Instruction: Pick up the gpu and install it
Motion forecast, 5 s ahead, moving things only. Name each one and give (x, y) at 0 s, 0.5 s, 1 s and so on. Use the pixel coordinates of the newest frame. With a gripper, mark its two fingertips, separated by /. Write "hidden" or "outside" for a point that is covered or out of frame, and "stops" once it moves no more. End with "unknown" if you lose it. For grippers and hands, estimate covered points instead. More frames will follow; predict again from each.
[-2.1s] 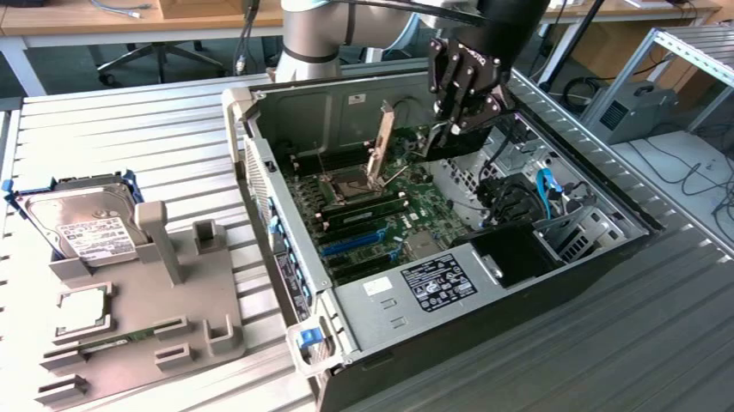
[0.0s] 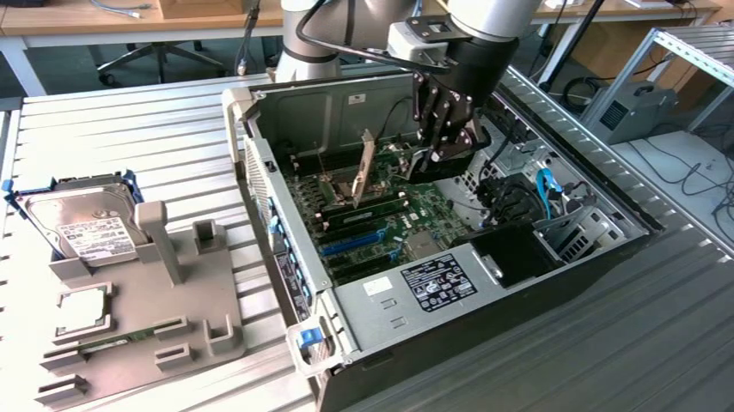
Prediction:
graphics card with metal bracket: (416, 159) (415, 160) (414, 161) (413, 163) (411, 164) (409, 166) stops
robot gripper: (438, 166)/(436, 156) (437, 167)/(435, 157) (436, 168)/(433, 158) (434, 170)/(432, 159) (433, 171)/(430, 161) (430, 172)/(428, 162) (429, 173)/(426, 163) stops

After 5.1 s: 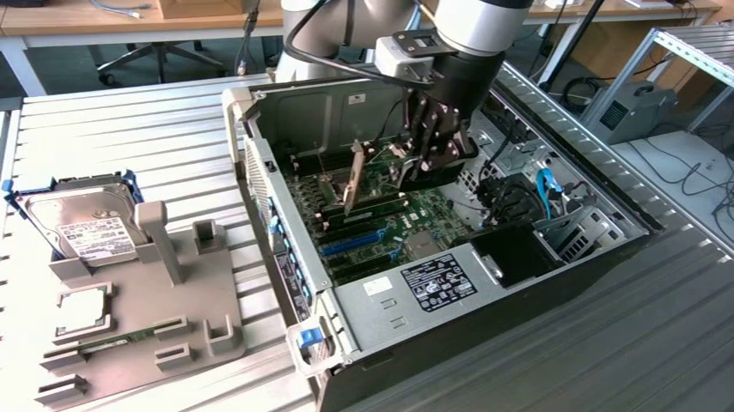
graphics card with metal bracket: (406, 171) (405, 173) (404, 175) (403, 176) (402, 177) (400, 178) (398, 180) stops
robot gripper: (425, 176)/(423, 166) (424, 179)/(422, 168) (423, 181)/(421, 171) (423, 181)/(420, 171) (421, 182)/(419, 172) (419, 184)/(416, 173) (417, 184)/(415, 174) stops

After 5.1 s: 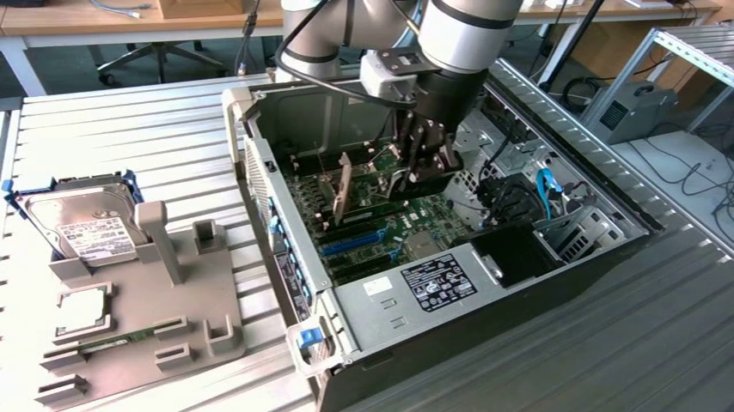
graphics card with metal bracket: (395, 182) (394, 183) (393, 183) (393, 184) (392, 185) (392, 185) (390, 187) (387, 189) (384, 191) (381, 195) (378, 197)
robot gripper: (413, 187)/(411, 176) (413, 187)/(411, 177) (412, 188)/(409, 177) (411, 189)/(409, 178) (411, 189)/(408, 179) (411, 190)/(408, 180) (408, 192)/(406, 182) (406, 194)/(404, 184) (403, 197)/(401, 187) (399, 200)/(397, 190) (396, 202)/(394, 192)

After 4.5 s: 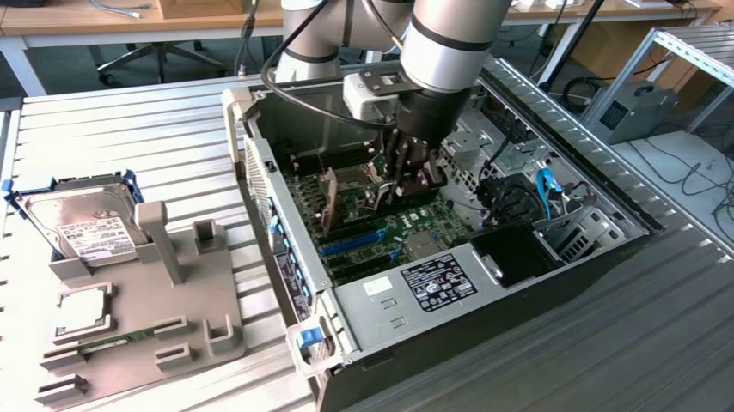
graphics card with metal bracket: (381, 195) (378, 197) (376, 198) (375, 199) (374, 199) (372, 200) (365, 206) (360, 211) (357, 214) (354, 218) (352, 220)
robot gripper: (399, 200)/(397, 190) (396, 202)/(394, 192) (394, 204)/(392, 194) (393, 205)/(391, 194) (392, 205)/(390, 195) (390, 207)/(388, 197) (383, 212)/(381, 202) (378, 217)/(376, 206) (375, 220)/(373, 210) (372, 224)/(370, 213) (370, 226)/(368, 216)

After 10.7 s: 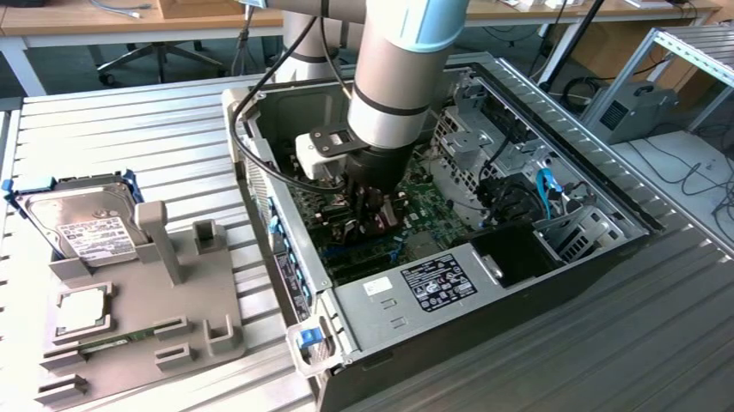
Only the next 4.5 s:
robot gripper: (365, 237)/(362, 227) (365, 234)/(363, 223) (366, 231)/(363, 220) (366, 228)/(363, 216) (367, 225)/(363, 213) (370, 220)/(367, 207) (377, 213)/(373, 201) (382, 211)/(379, 200) (382, 211)/(380, 201) (375, 214)/(373, 205)

